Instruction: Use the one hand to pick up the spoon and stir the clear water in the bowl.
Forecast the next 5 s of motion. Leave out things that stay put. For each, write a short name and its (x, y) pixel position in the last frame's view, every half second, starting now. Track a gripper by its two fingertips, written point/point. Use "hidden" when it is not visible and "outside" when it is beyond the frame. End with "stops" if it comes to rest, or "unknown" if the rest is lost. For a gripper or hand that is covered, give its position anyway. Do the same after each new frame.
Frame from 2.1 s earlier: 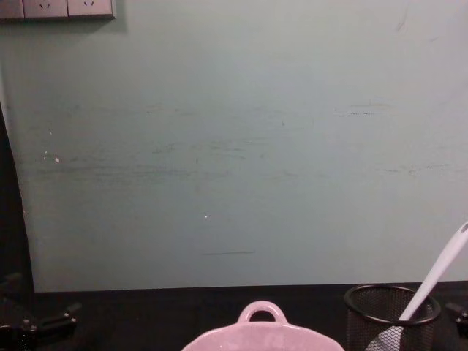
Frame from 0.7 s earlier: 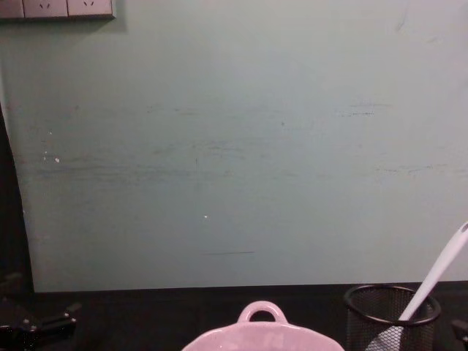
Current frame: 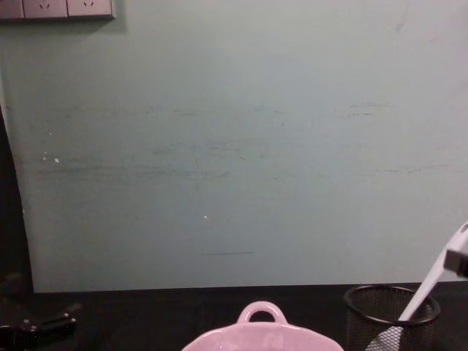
white silicone spatula: (417, 301) (417, 301) (417, 301) (417, 301) (417, 301) (417, 301) (415, 298) (408, 248) (404, 161) (328, 155) (290, 242)
robot's right gripper: (449, 256)/outside (426, 240)/outside (418, 238)/(467, 270) (412, 237)/(461, 267) (421, 242)/(451, 261) (435, 250)/(442, 254) (434, 243)/(440, 247) (417, 178)/(423, 180) (397, 92)/(403, 92) (309, 78)/(315, 79) (285, 180)/(291, 179)

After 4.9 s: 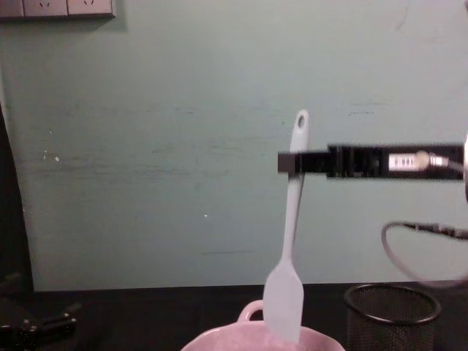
white silicone spatula: (290, 233) (288, 282) (236, 294) (230, 282) (279, 285) (256, 296) (224, 289) (263, 272) (281, 281) (264, 286) (261, 275)
robot's right gripper: (284, 164)/(289, 164) (277, 224)/(282, 222) (225, 247)/(231, 244) (218, 225)/(225, 222) (263, 231)/(269, 228) (238, 244)/(245, 241) (211, 235)/(218, 232) (253, 208)/(260, 206) (276, 228)/(282, 225) (223, 242)/(230, 239) (231, 222)/(238, 220)

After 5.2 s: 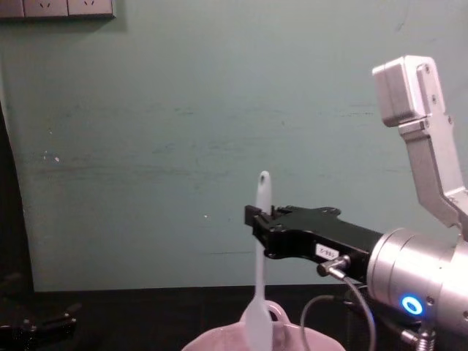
white silicone spatula: (260, 271) (290, 275) (267, 293) (235, 302) (253, 302) (271, 303) (233, 301) (246, 282) (279, 279) (275, 281) (249, 278)
robot's right gripper: (251, 212)/(258, 210) (286, 223)/(293, 221) (250, 245)/(257, 242) (212, 243)/(220, 241) (260, 231)/(267, 229) (265, 258)/(272, 256) (210, 259)/(217, 257) (227, 221)/(234, 218) (271, 227)/(278, 224) (258, 234)/(265, 231) (221, 239)/(229, 237)

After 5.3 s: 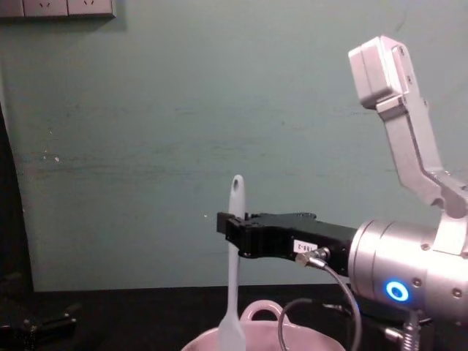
white silicone spatula: (233, 276) (264, 274) (295, 271) (274, 275) (239, 280) (267, 275) (288, 281) (233, 290) (236, 278) (279, 270) (278, 285)
robot's right gripper: (223, 220)/(231, 219) (271, 202)/(279, 199) (289, 213)/(297, 210) (250, 231)/(257, 228) (228, 224)/(236, 222) (265, 210)/(272, 208) (273, 227)/(281, 224) (218, 237)/(227, 235) (228, 221)/(236, 220) (275, 209)/(283, 207) (265, 238)/(273, 235)

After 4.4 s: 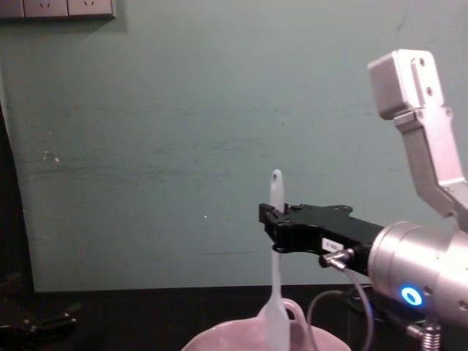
white silicone spatula: (276, 267) (290, 283) (231, 295) (230, 289) (280, 283) (291, 277) (314, 254) (351, 229) (393, 212) (416, 216) (411, 258)
robot's right gripper: (266, 210)/(274, 208) (274, 230)/(282, 227) (216, 245)/(224, 243) (218, 235)/(226, 233) (269, 230)/(277, 228) (278, 234)/(285, 233) (311, 189)/(319, 189) (356, 145)/(364, 148) (428, 122)/(435, 126) (438, 151)/(445, 155) (428, 205)/(435, 209)

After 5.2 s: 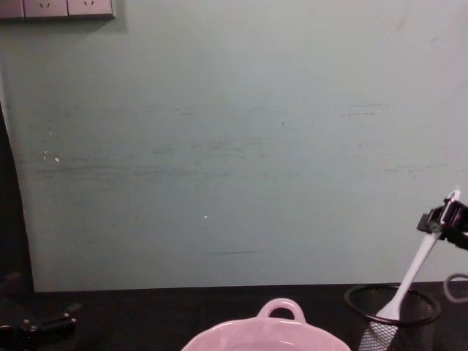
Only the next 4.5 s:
white silicone spatula: (410, 276) (413, 292) (415, 294) stops
robot's right gripper: (426, 222)/(433, 226) (426, 239)/(433, 243) (426, 244)/(433, 248) (417, 239)/(438, 251) (404, 229)/(452, 253) (429, 223)/outside outside outside outside outside

